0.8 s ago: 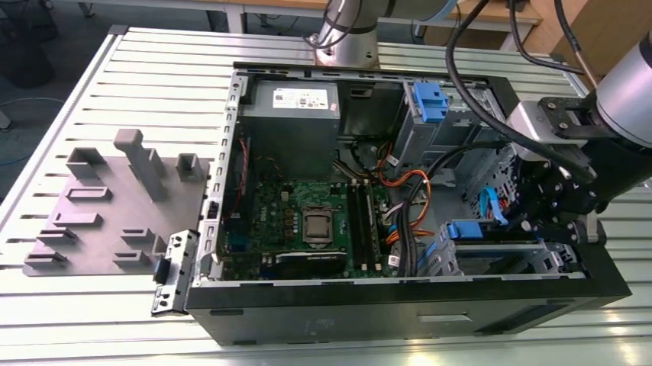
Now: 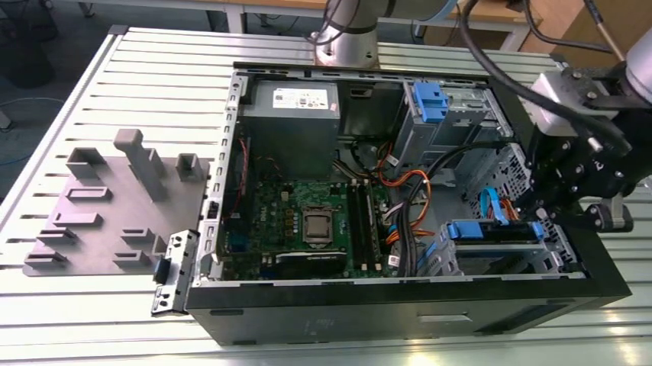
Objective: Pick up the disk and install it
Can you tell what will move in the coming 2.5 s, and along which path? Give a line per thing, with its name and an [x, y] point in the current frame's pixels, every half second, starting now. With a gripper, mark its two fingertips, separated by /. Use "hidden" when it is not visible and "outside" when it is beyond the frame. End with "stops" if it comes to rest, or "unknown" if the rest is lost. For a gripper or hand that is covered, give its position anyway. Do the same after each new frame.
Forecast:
gripper: [527, 205]/[532, 217] [529, 204]/[534, 215] [517, 201]/[522, 212] [512, 196]/[516, 207] stops

